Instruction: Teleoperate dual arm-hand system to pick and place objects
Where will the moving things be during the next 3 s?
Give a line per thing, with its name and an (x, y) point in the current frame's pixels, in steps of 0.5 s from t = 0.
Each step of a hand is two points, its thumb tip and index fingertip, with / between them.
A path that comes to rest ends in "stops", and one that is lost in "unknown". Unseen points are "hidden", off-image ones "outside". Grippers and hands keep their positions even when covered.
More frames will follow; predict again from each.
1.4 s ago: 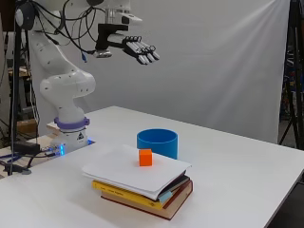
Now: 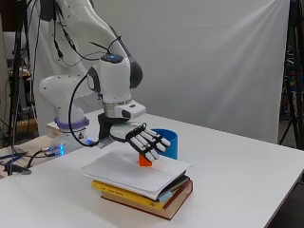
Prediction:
small orange cube: (145, 158) (145, 158) (153, 127) (156, 106) (153, 104) hidden hidden
five-fingered robot hand: (153, 143)/(169, 144) (145, 142)/(160, 142) (151, 120)/(164, 118) (153, 106)/(165, 102) (152, 108)/(164, 104) (156, 117)/(169, 116) (159, 127)/(174, 128)

